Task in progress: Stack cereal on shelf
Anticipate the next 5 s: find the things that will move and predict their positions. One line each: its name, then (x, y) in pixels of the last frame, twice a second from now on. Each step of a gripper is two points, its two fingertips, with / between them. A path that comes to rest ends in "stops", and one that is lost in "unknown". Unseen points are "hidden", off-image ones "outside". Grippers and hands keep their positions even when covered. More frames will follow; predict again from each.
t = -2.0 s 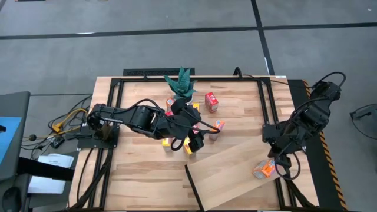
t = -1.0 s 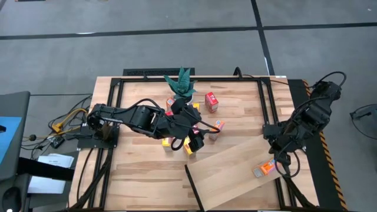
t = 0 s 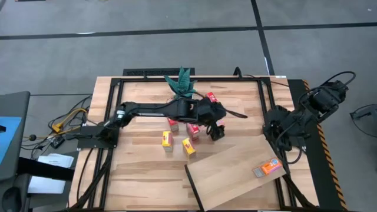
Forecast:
orange cereal box: (217, 130) (217, 130) hidden hidden hidden hidden (226, 126) (237, 133) (244, 143) (243, 152) (242, 160)
robot's left gripper: (218, 112)/(224, 126) (217, 113)/(222, 126) (216, 113)/(222, 125) (216, 116)/(223, 128) (216, 120)/(222, 131) (216, 125)/(220, 131) (218, 120)/(221, 125) (240, 123)/(242, 129) (240, 134)/(242, 141) (239, 144)/(241, 151) (239, 153)/(242, 160)
robot's right gripper: (266, 141)/(266, 132) (261, 132)/(262, 124) (259, 131)/(261, 124) (259, 131)/(261, 124) (259, 131)/(261, 124) (260, 131)/(261, 125) (261, 127)/(262, 122) (267, 108)/(268, 105) (270, 105)/(271, 102) stops

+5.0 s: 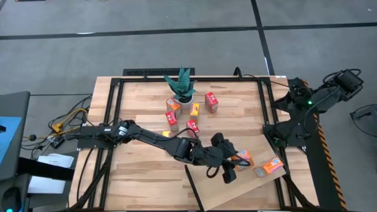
orange cereal box: (242, 160) (242, 159) (242, 159) (241, 159) (241, 159) (244, 159) (251, 158) stops
robot's left gripper: (239, 153)/(242, 160) (241, 150)/(244, 159) (241, 142)/(245, 155) (229, 141)/(231, 151) (232, 161)/(232, 161) (233, 157)/(233, 157) (243, 157)/(243, 157) (247, 159)/(247, 159) (246, 163)/(246, 163) (234, 166)/(234, 166) (214, 159)/(214, 159)
robot's right gripper: (270, 107)/(270, 104) (270, 107)/(270, 104) (269, 107)/(270, 104) (269, 108)/(269, 105) (268, 108)/(269, 105) (268, 108)/(269, 105) (268, 108)/(269, 105) (267, 109)/(268, 106) (257, 117)/(258, 113) (243, 136)/(243, 132) (238, 148)/(238, 145)

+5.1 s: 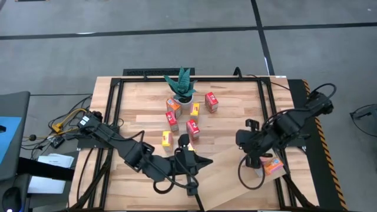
robot's right gripper: (239, 149)/(239, 147) (245, 154)/(245, 152) (242, 155)/(241, 152) (240, 162)/(240, 161) (241, 163)/(241, 162) (242, 164)/(242, 163) (242, 164)/(242, 163) (243, 164)/(243, 163) (239, 162)/(239, 162) (240, 166)/(240, 166) (247, 156)/(247, 156)

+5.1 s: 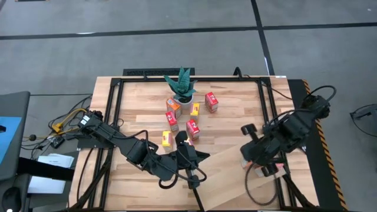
robot's left gripper: (210, 155)/(210, 155) (211, 153)/(211, 153) (211, 153)/(211, 153) (211, 155)/(211, 155) (211, 156)/(211, 156) (211, 156)/(211, 156) (211, 158)/(211, 158) (225, 159)/(225, 159) (240, 164)/(240, 164) (251, 165)/(251, 165) (250, 158)/(250, 158)
robot's right gripper: (245, 156)/(245, 156) (237, 161)/(237, 161) (240, 162)/(240, 161) (241, 162)/(241, 162) (242, 163)/(242, 163) (244, 166)/(244, 166) (242, 165)/(242, 165) (256, 139)/(256, 138) (257, 134)/(257, 133) (258, 139)/(258, 138) (259, 140)/(259, 139)

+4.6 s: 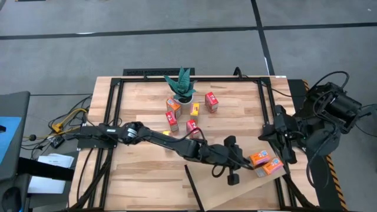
robot's left gripper: (250, 162)/(250, 162) (251, 159)/(251, 159) (247, 160)/(247, 160) (246, 144)/(246, 144) (250, 146)/(250, 146) (252, 150)/(252, 150) (252, 154)/(252, 154) (245, 156)/(245, 156) (250, 161)/(250, 161) (252, 160)/(252, 160) (253, 159)/(253, 159)

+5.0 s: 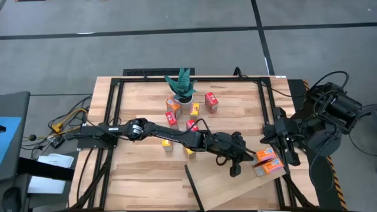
robot's left gripper: (253, 159)/(253, 159) (247, 154)/(247, 154) (252, 145)/(252, 145) (252, 146)/(252, 146) (254, 150)/(254, 150) (255, 152)/(255, 152) (252, 153)/(252, 153) (211, 124)/(211, 124) (174, 109)/(174, 109) (159, 113)/(159, 113) (122, 98)/(122, 98)
robot's right gripper: (261, 143)/(260, 142) (261, 143)/(260, 141) (260, 142)/(260, 141) (260, 142)/(260, 141) (260, 143)/(260, 141) (260, 143)/(260, 141) (260, 142)/(260, 141) (247, 126)/(248, 118) (204, 113)/(206, 98) (176, 111)/(179, 100) (192, 88)/(199, 77)

